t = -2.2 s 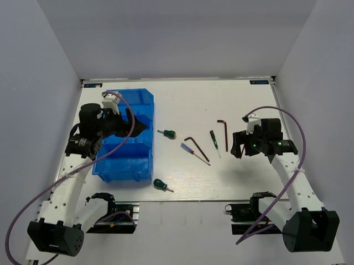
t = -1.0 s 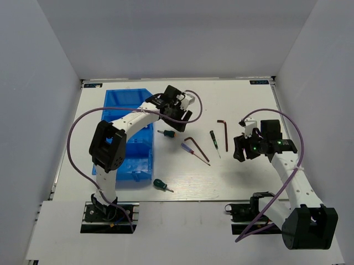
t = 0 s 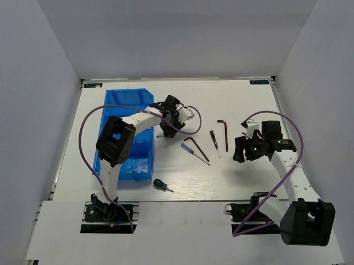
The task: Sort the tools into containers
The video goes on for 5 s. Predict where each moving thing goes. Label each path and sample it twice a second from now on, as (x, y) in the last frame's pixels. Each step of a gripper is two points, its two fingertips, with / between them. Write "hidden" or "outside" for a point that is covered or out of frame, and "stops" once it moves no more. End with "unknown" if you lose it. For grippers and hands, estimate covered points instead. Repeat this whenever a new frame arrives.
stubby green screwdriver with orange cap: (166, 134) hidden hidden (134, 105) (133, 107) stops
stubby green screwdriver: (162, 185) (162, 185) (162, 185) (162, 185) (158, 186) (154, 188) stops
robot's left gripper: (169, 132)/(172, 136) (161, 98)/(166, 101) (133, 85)/(139, 86) (125, 93)/(138, 94) (125, 104)/(133, 104) (115, 118)/(124, 117) (113, 122)/(122, 122) (111, 126)/(120, 126) (111, 130)/(120, 129) stops
robot's right gripper: (234, 158)/(245, 154) (236, 156)/(236, 156) (231, 159)/(236, 157) (208, 163)/(211, 156) (181, 181)/(183, 170) (159, 187)/(166, 175) (160, 185)/(166, 174) (163, 194)/(160, 177) (156, 188)/(152, 172) (159, 195)/(155, 182) (154, 191)/(152, 183)

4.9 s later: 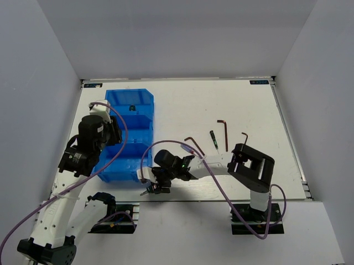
stubby green screwdriver: (150, 189) (157, 183) (166, 133) (150, 102) (142, 100) (134, 109) hidden hidden hidden hidden hidden
robot's left gripper: (112, 131)/(121, 130) (112, 131)/(120, 130) (116, 126)/(125, 126) (117, 126)/(125, 125) (121, 125)/(129, 125) (138, 122)/(142, 123) (170, 138)/(170, 138) (185, 144)/(191, 141) (181, 150)/(186, 147) (188, 146)/(193, 143) (192, 145)/(196, 143)
robot's right gripper: (155, 193)/(152, 181) (165, 191)/(163, 184) (179, 144)/(181, 138) (151, 108)/(154, 102) (142, 104)/(145, 99) (139, 102)/(143, 95) (195, 105)/(206, 99) (230, 131)/(233, 131) (231, 134)/(234, 134) (228, 138)/(231, 137) (228, 137)/(230, 137)

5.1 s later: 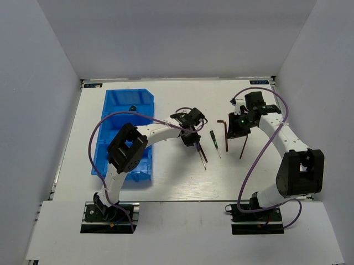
blue and red screwdriver: (200, 152) (200, 152) (200, 152) (198, 153) (195, 156) (190, 155) (169, 141) (146, 125) (135, 130) (130, 135) (127, 137)
thin black and green screwdriver: (215, 142) (215, 142) (215, 142) (215, 142) (215, 142) (215, 142) (215, 142) (215, 142) (215, 142) (213, 142) (195, 137)
robot's left gripper: (194, 145)/(196, 143) (197, 143)/(201, 141) (195, 146)/(200, 144) (193, 148)/(197, 147) (190, 151)/(193, 151) (190, 151)/(192, 150) (156, 130)/(158, 129) (136, 118)/(138, 116) (125, 126)/(126, 123) (123, 126)/(127, 118) (127, 102)/(133, 100)
robot's right gripper: (227, 137)/(230, 137) (227, 138)/(230, 137) (227, 138)/(230, 137) (227, 138)/(229, 137) (222, 138)/(228, 138) (222, 140)/(223, 140) (212, 147)/(216, 145) (211, 142)/(217, 139) (212, 137)/(218, 134) (213, 136)/(214, 135) (191, 124)/(192, 123)

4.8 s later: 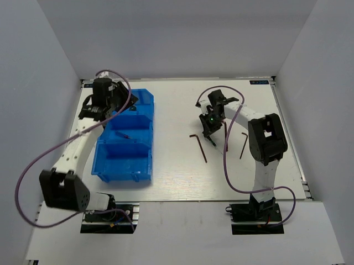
thin black and green screwdriver: (212, 142) (165, 127) (138, 119) hidden hidden (124, 130) (124, 130) (124, 130) (124, 130) hidden (124, 130)
medium brown hex key: (200, 147) (200, 147) (200, 147) (200, 147) (200, 147) (200, 147) (199, 148) (197, 148) (186, 140) (151, 151) (135, 161)
robot's left gripper: (131, 102)/(137, 99) (122, 109)/(129, 109) (114, 117)/(124, 116) (137, 122)/(137, 122) (176, 134)/(182, 134) (195, 143)/(203, 142) (196, 149)/(203, 148) (197, 151)/(197, 151) (186, 141)/(186, 141) (148, 151)/(148, 151) (127, 163)/(128, 161)
robot's right gripper: (205, 136)/(207, 135) (152, 104)/(152, 103) (126, 123)/(126, 118) (144, 109)/(144, 109) (224, 128)/(227, 127) (236, 130)/(236, 130) (239, 135)/(239, 135) (237, 135)/(238, 136) (229, 136)/(238, 138) (227, 137)/(236, 138) (220, 134)/(232, 133)

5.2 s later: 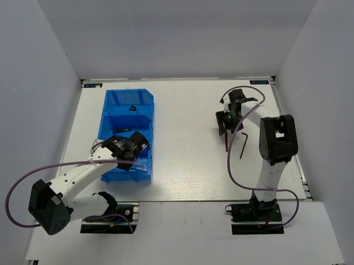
large brown hex key: (225, 134) (220, 133) (195, 137) (159, 144) (133, 153) (129, 163) stops
small brown hex key: (244, 145) (244, 145) (244, 145) (244, 145) (244, 145) (244, 145) (244, 145) (244, 145) (241, 144) (228, 138) (186, 122)
robot's left gripper: (125, 164)/(128, 157) (133, 144)/(139, 135) (134, 124)/(142, 120) (128, 118)/(139, 115) (113, 123)/(122, 121) (130, 124)/(130, 124) (161, 138)/(173, 138) (168, 141)/(180, 143) (169, 141)/(180, 142) (168, 137)/(180, 139) (166, 126)/(177, 129)
robot's right gripper: (220, 135)/(231, 133) (223, 130)/(223, 130) (196, 127)/(196, 127) (141, 135)/(141, 135) (124, 152)/(125, 145) (149, 126)/(149, 126) (233, 146)/(239, 145) (242, 151)/(248, 151) (244, 144)/(246, 144) (233, 142)/(233, 142) (187, 120)/(187, 120)

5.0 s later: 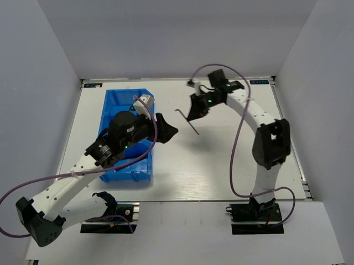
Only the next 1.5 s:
small brown hex key: (188, 121) (149, 148) hidden (135, 171)
robot's left gripper: (166, 126)/(177, 129) (157, 127)/(167, 134) (158, 129)/(167, 136) (168, 133)/(168, 133)
robot's right gripper: (187, 120)/(187, 120) (140, 148)/(140, 148) (133, 155)/(133, 148) (186, 112)/(188, 110)

